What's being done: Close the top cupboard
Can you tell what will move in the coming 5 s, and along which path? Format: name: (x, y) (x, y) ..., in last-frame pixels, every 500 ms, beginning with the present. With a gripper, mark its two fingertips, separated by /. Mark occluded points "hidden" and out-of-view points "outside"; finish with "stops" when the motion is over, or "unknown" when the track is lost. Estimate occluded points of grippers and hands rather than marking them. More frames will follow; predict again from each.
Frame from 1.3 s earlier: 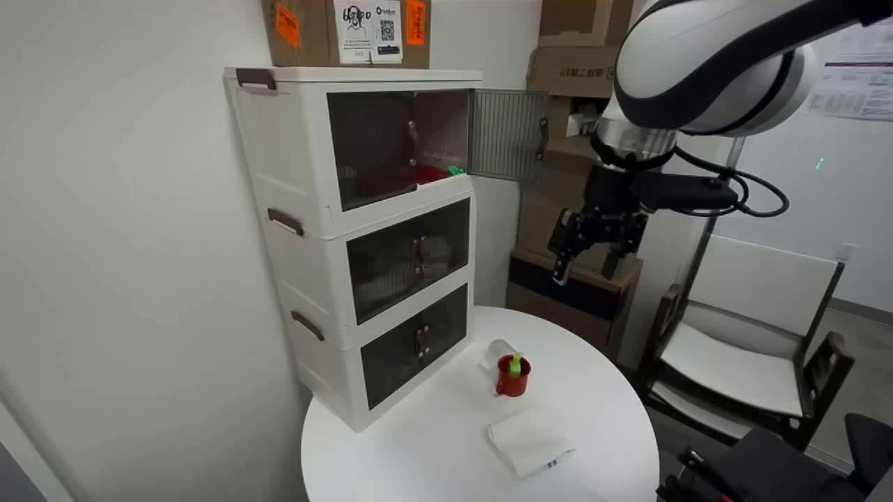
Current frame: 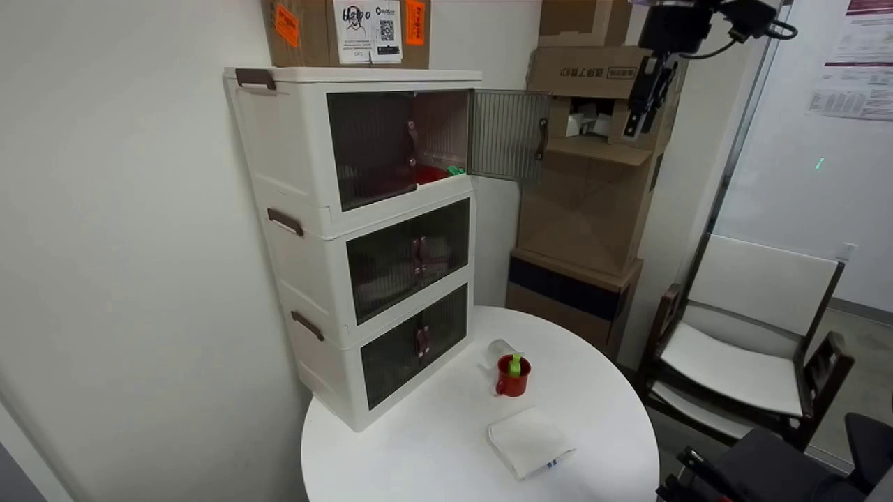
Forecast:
ribbed translucent cupboard door: (508, 134) (508, 134) (508, 134) (508, 134) (507, 134) (503, 136) (497, 138) (480, 140) (460, 139) (446, 137) (444, 137)
black robot gripper: (628, 137)/(645, 132) (610, 118)/(627, 113) (589, 100)/(613, 96) (570, 88)/(599, 83) (559, 90)/(580, 79) (531, 104)/(547, 96) (504, 117)/(514, 110) (482, 118)/(490, 111) (449, 110)/(460, 103) (422, 122)/(441, 112) (427, 126)/(448, 118)

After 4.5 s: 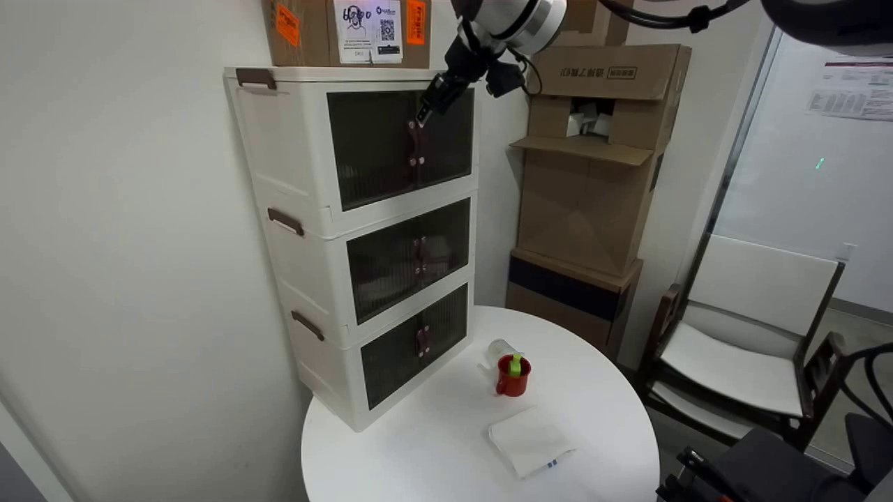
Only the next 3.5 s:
black robot gripper: (420, 123)/(440, 113) (427, 126)/(449, 118) (438, 128)/(464, 122) (441, 146)/(469, 139) (436, 158)/(464, 149) (435, 163)/(463, 152) (453, 159)/(481, 150) (498, 142)/(527, 139)

